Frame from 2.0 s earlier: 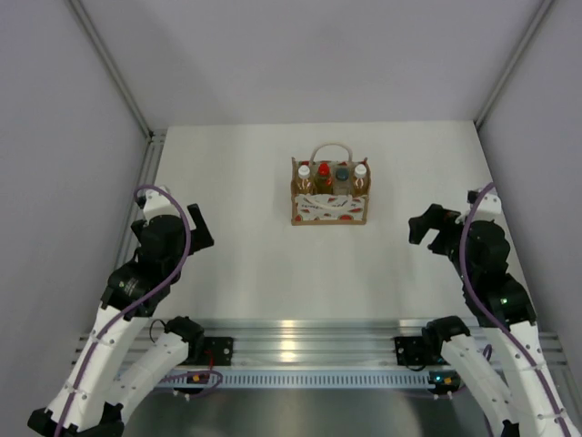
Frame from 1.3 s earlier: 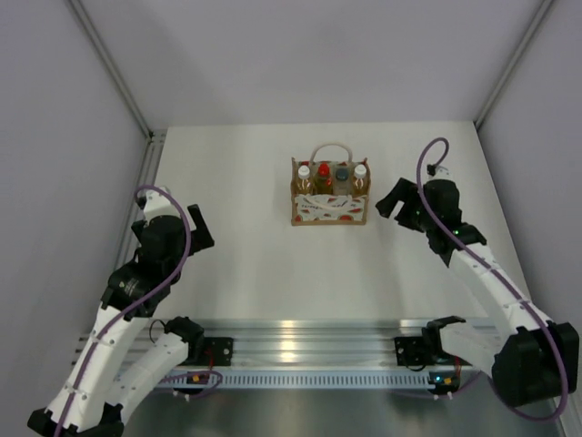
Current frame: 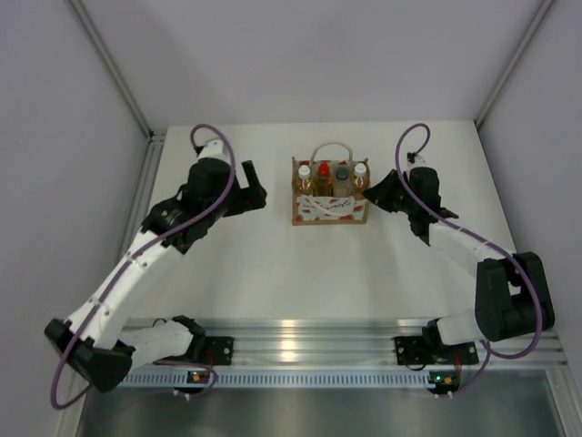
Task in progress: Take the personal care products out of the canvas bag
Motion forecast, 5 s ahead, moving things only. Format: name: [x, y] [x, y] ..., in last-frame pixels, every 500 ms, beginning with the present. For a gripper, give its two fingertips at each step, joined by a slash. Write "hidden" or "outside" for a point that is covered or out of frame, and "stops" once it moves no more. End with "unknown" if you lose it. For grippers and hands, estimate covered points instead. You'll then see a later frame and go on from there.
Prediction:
amber bottle with white cap: [306, 189] [306, 189] [306, 189] [306, 189] [306, 186] [301, 173] [244, 159] [214, 205] [212, 212] stops
left gripper: [195, 169]/[247, 161] [269, 163]/[312, 169] [291, 170]/[314, 173] [298, 171]/[310, 172] [298, 166]/[311, 167] [293, 152]/[306, 153] [229, 135]/[243, 134] [201, 182]/[215, 181] [197, 192]/[211, 192] [194, 162]/[238, 149] [263, 145]/[313, 143]

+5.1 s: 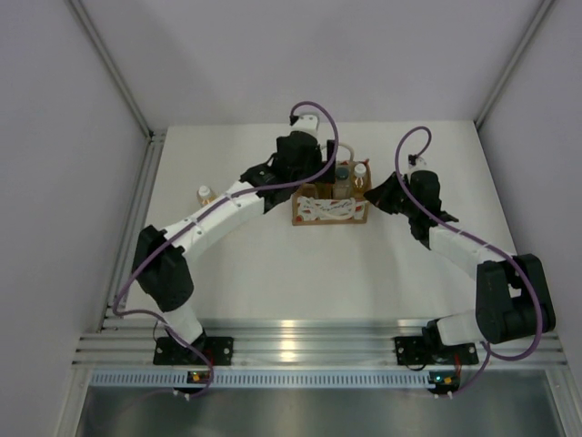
yellow bottle with red cap: [324, 188] [324, 188] [324, 188] [324, 187] [322, 177] [304, 157] [256, 162] [247, 196] stops
left gripper: [282, 143]/[332, 144] [301, 160]/[338, 163] [314, 169]/[332, 170] [317, 168]/[330, 169] [314, 154]/[327, 155] [289, 130]/[304, 130] [239, 135]/[253, 134] [233, 172]/[247, 171] [233, 170]/[246, 169] [218, 136]/[264, 129] [280, 129]/[334, 132]

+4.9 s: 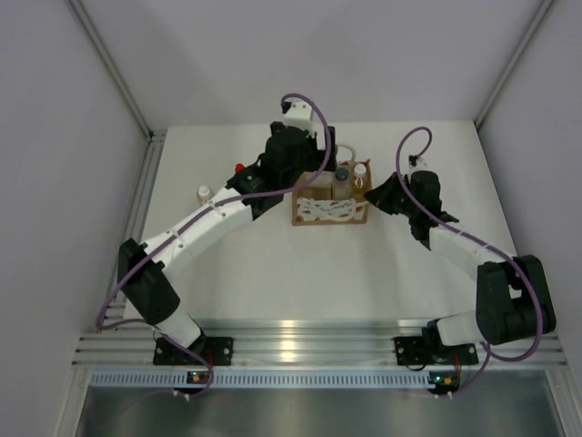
clear bottle with dark cap: [341, 191] hidden hidden hidden hidden hidden hidden [321, 177] [289, 156] [273, 189] [268, 217]
left gripper: [276, 126]/[331, 128] [310, 156]/[359, 161] [324, 170]/[357, 175] [324, 170]/[354, 174] [328, 174]/[349, 178] [331, 175]/[348, 177] [326, 171]/[344, 174] [313, 156]/[330, 158] [273, 136]/[291, 137] [259, 171]/[276, 171] [254, 197]/[274, 196]

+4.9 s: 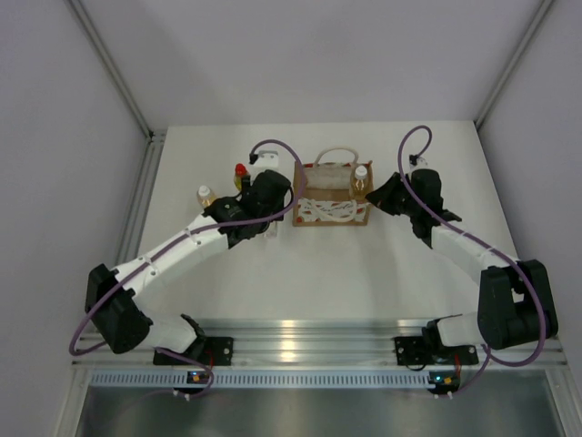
amber bottle with white cap: [358, 188] [358, 188] [358, 188] [358, 188] [358, 188] [358, 188] [358, 188] hidden hidden [351, 190] [344, 188]
left gripper: [256, 200]/[273, 200] [248, 186]/[277, 183] [239, 172]/[281, 166] [234, 154]/[288, 145] [289, 150]/[338, 148] [323, 151]/[369, 153] [334, 161]/[373, 165] [345, 170]/[370, 174] [351, 174]/[367, 177] [349, 172]/[363, 174] [343, 167]/[357, 170]

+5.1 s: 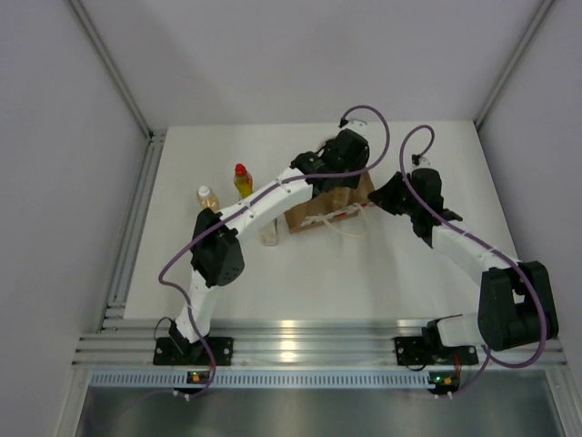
left gripper: [342, 167]/[356, 169] [334, 158]/[348, 160] [339, 166]/[353, 169] [341, 173]/[357, 176] [340, 175]/[357, 178] [339, 177]/[357, 181] [332, 180]/[359, 186] [323, 185]/[360, 194] [318, 188]/[358, 196] [314, 189]/[354, 197] [312, 190]/[351, 199]

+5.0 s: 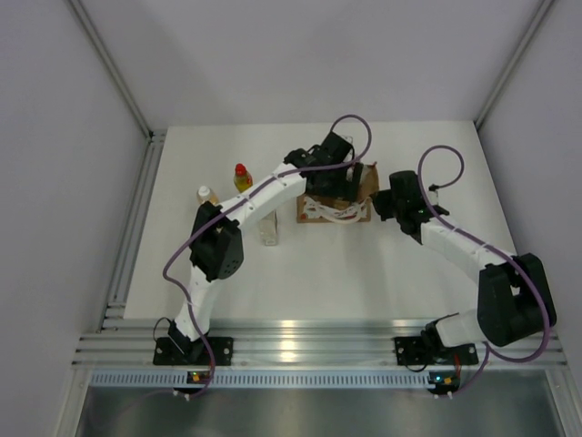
amber bottle with white cap: [343, 190] hidden [343, 190] [343, 190] [343, 190] [343, 190] [341, 191] [338, 191] [335, 192] [320, 188] [300, 181]
left gripper: [312, 190]/[351, 199] [313, 197]/[353, 208] [305, 189]/[346, 199] [310, 177]/[354, 185] [317, 177]/[358, 185] [325, 177]/[362, 186] [327, 177]/[355, 183] [327, 175]/[349, 180] [326, 174]/[343, 177] [307, 172]/[323, 174] [283, 171]/[299, 172]
right gripper: [370, 194]/[373, 198] [370, 194]/[373, 197] [370, 193]/[373, 196] [370, 191]/[373, 195] [370, 191]/[373, 195] [370, 191]/[373, 195] [370, 190]/[373, 194] [371, 190]/[373, 193] [371, 189]/[374, 192] [373, 178]/[378, 189] [375, 164]/[383, 187]

